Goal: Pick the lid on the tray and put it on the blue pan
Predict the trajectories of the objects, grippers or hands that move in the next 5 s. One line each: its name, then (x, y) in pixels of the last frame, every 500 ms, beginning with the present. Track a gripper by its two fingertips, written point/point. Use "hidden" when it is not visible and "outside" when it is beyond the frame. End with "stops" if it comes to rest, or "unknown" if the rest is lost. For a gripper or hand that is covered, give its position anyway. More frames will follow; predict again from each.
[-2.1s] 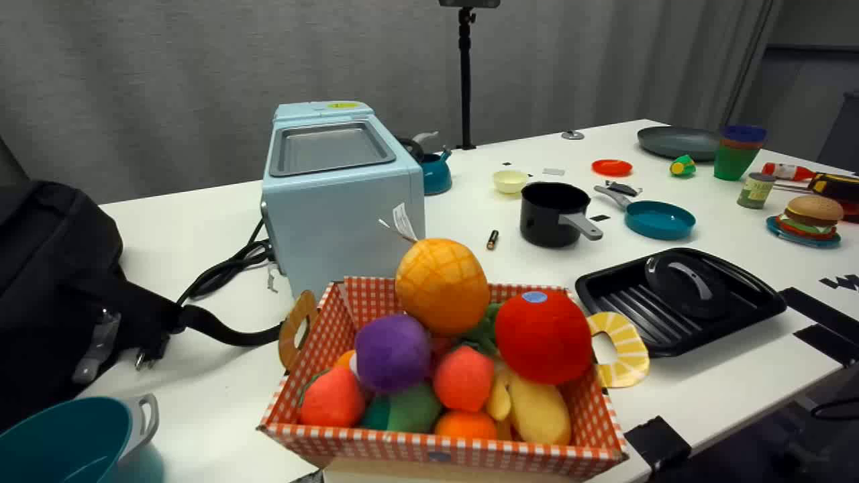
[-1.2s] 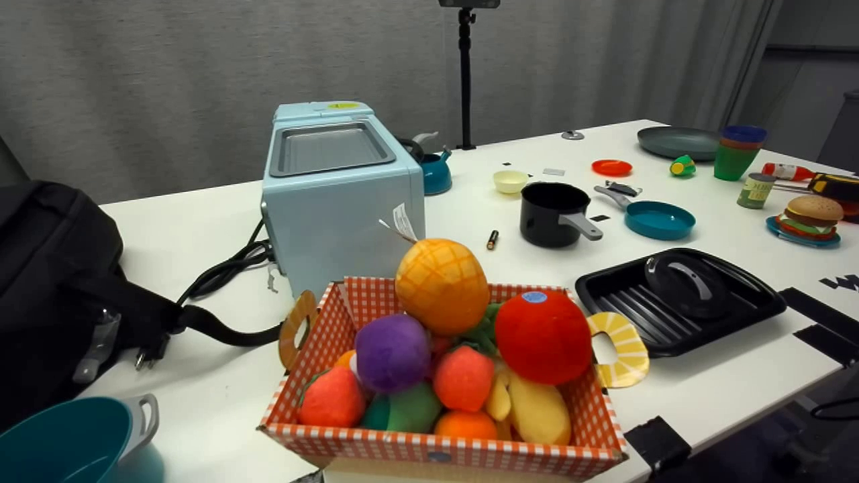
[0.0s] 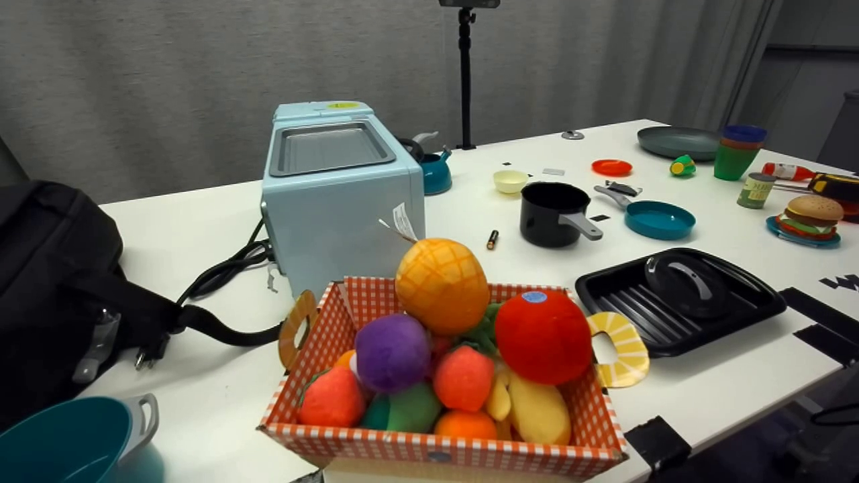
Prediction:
gripper: outside (835, 172)/(854, 190) (774, 218)/(785, 248) (771, 223)/(782, 253) (769, 224)/(779, 254) (740, 227)/(727, 253) (722, 252)/(694, 274) (705, 265)/(671, 283) (699, 276)/(666, 291) (678, 280)/(664, 286) (674, 282)/(666, 284)

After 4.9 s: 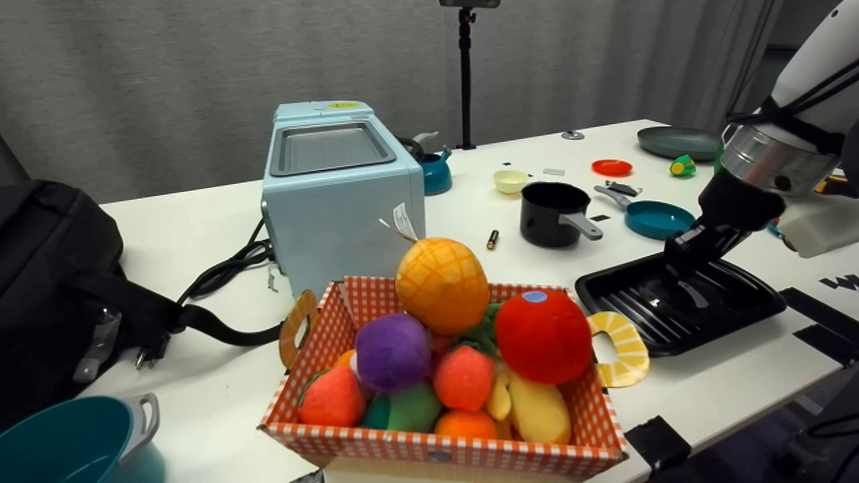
glass lid with grey handle: (682, 298) (678, 278) (668, 223) (663, 184) (666, 178) (658, 187) (644, 205) (640, 208) (648, 202) (669, 200) (671, 205)
gripper: (674, 282)/(666, 284) (675, 279)/(667, 281) (667, 228)/(658, 229) (662, 156)/(652, 155) (673, 145)/(664, 145) (656, 182)/(648, 182) (642, 198)/(635, 199) (639, 201)/(631, 202) (642, 190)/(635, 191) (670, 191)/(662, 192) (670, 194)/(662, 195)

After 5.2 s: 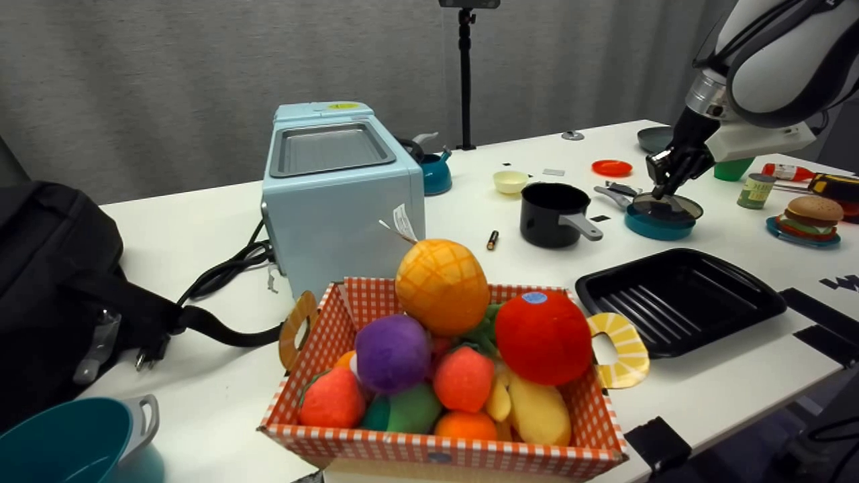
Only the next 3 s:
gripper: (664, 196)/(656, 197) (656, 201)/(648, 202) (666, 198)/(637, 204) (661, 188)/(621, 195) (653, 163)/(612, 167) (682, 133)/(639, 134) (690, 131)/(647, 132)

